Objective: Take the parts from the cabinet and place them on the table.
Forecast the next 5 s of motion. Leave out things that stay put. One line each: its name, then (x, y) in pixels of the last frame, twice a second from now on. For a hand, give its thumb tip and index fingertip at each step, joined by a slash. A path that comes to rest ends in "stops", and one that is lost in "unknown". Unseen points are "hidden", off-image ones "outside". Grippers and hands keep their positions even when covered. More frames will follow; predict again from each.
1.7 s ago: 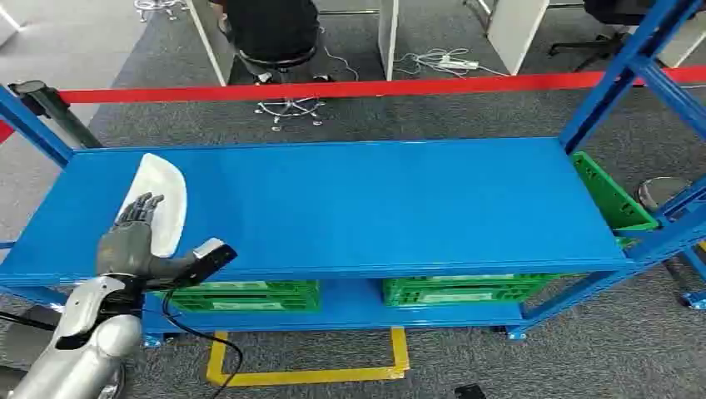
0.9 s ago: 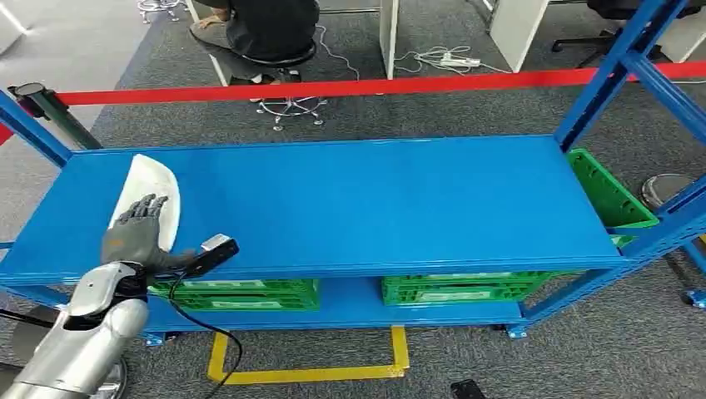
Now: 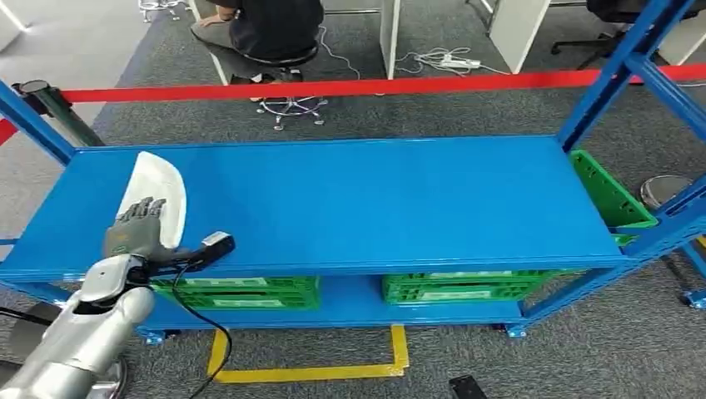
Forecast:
white plastic mirror cover: (152, 201) (155, 198) (157, 196) (139, 182) (89, 149) (40, 116) (40, 130) (40, 143) (41, 150) (39, 152) (36, 155)
left robot hand: (186, 249)/(165, 199) (187, 239)/(159, 204) (187, 230)/(152, 208) (173, 216)/(125, 203) (137, 197)/(69, 184) (101, 177)/(13, 165) (97, 186)/(11, 178) (92, 195)/(10, 190) (92, 201)/(10, 198) (91, 203)/(9, 202) (89, 206)/(7, 205)

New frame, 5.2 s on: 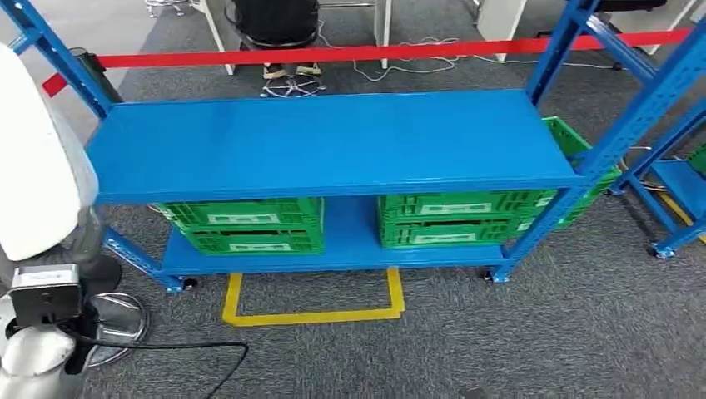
white plastic mirror cover: (35, 157) (31, 163) (27, 170) (22, 177) (20, 184) (20, 184) (34, 181) (48, 182) (40, 192) (33, 199) (26, 202)
left robot hand: (89, 208)/(7, 207) (85, 213)/(4, 213) (84, 219)/(3, 220) (81, 223)/(1, 226) (80, 228)/(0, 231) (81, 228)/(0, 232) (90, 231)/(4, 231) (106, 241)/(10, 233) (99, 247)/(7, 240) (91, 251)/(4, 245) (83, 253)/(2, 246)

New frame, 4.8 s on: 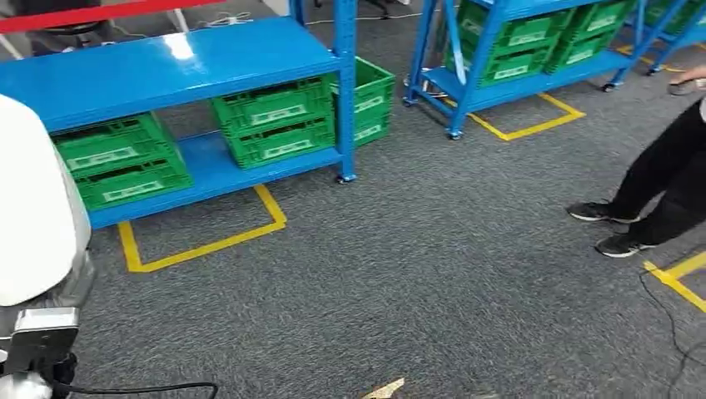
white plastic mirror cover: (30, 199) (22, 205) (13, 211) (5, 217) (1, 221) (3, 220) (6, 218) (7, 218) (2, 229) (1, 244) (0, 254)
left robot hand: (86, 251)/(2, 245) (78, 254)/(1, 249) (70, 258)/(1, 253) (61, 260)/(0, 257) (55, 261)/(0, 261) (59, 262)/(0, 260) (63, 260)/(0, 258) (63, 261)/(0, 259) (47, 269)/(0, 269) (31, 274)/(0, 280) (19, 278)/(0, 288)

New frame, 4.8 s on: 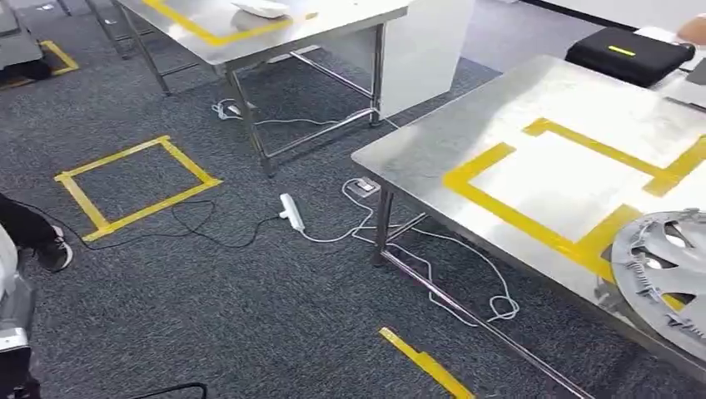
left robot hand: (21, 278)/(0, 287) (15, 278)/(0, 289) (10, 278)/(0, 292) (11, 278)/(0, 293) (5, 283)/(0, 300) outside outside outside outside outside outside

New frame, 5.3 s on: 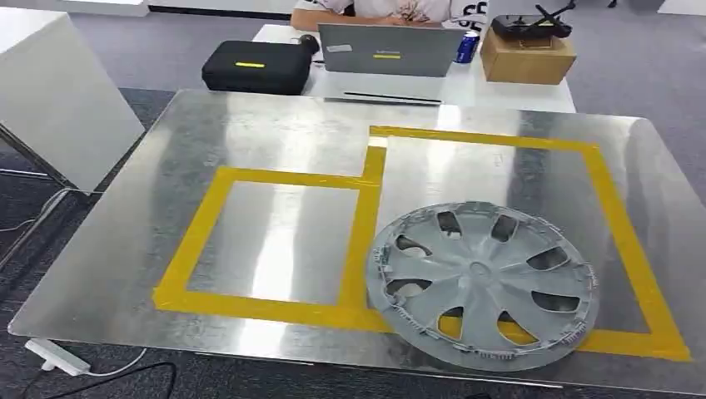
white plastic mirror cover: hidden hidden hidden (0, 233) (3, 203) (9, 173) (17, 145) (26, 123) (36, 104) (58, 107) (105, 113)
left robot hand: outside outside outside (9, 239)/(0, 255) (30, 226)/(0, 230) (53, 211)/(0, 204) (65, 187)/(0, 179) (77, 163)/(4, 157) (87, 142)/(15, 139) (105, 148)/(36, 143) (143, 156)/(79, 151)

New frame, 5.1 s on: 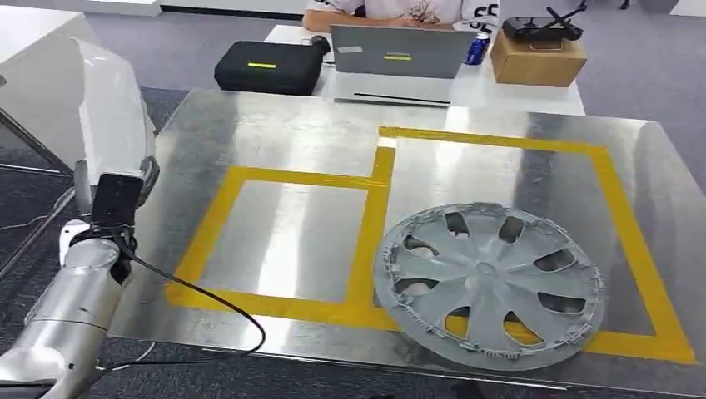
white plastic mirror cover: (115, 115) (180, 125) (186, 114) (199, 125) (207, 132) (215, 140) (235, 158) (249, 180) (250, 194) (288, 197) (316, 200)
left robot hand: (151, 158)/(87, 152) (205, 171)/(145, 159) (214, 161)/(150, 151) (224, 170)/(164, 159) (231, 175)/(174, 164) (237, 180)/(183, 168) (249, 192)/(203, 179) (258, 208)/(213, 191) (261, 219)/(217, 198) (257, 217)/(228, 192) (250, 216)/(234, 186)

